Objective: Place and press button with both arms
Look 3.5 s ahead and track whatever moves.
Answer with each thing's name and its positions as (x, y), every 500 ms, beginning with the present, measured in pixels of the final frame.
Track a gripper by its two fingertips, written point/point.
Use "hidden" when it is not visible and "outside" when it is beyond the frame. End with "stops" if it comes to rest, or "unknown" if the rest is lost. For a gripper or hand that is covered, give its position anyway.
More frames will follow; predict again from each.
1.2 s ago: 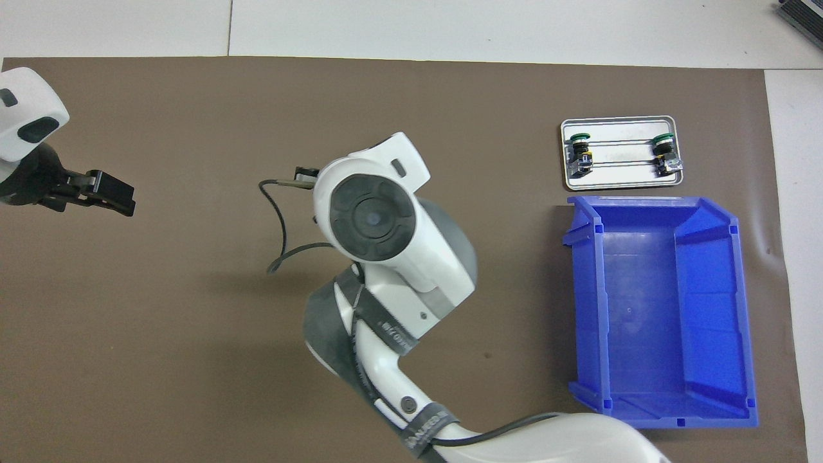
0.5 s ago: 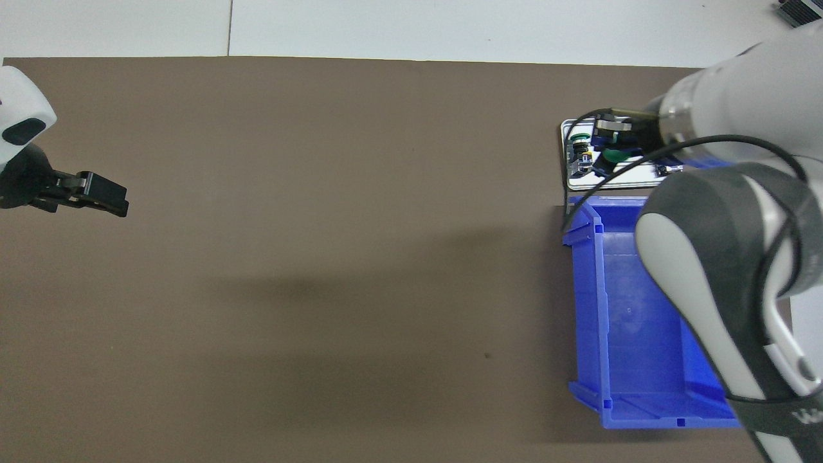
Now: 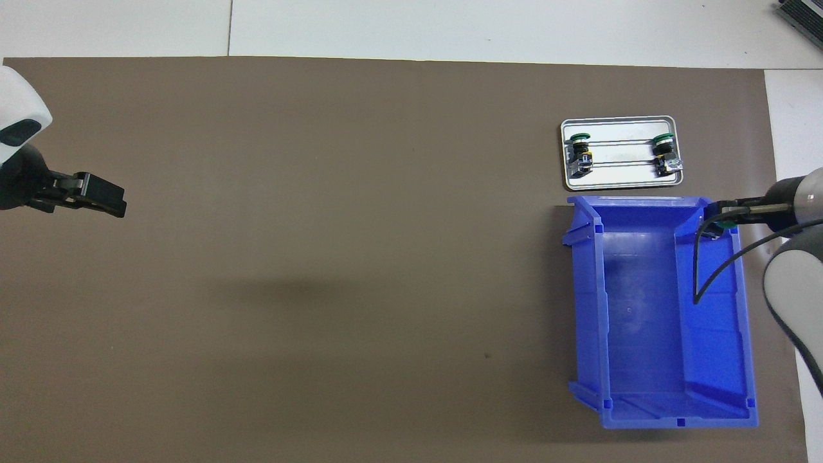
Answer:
green push button: (716, 226) (669, 240) (649, 260) (642, 271) stops
robot's right gripper: (732, 214)/(708, 215) (672, 245)/(651, 245) (655, 263)/(636, 262) (665, 265)/(631, 262) (753, 242)/(697, 239) outside/(780, 232) outside/(753, 219) (819, 229)/(745, 221)

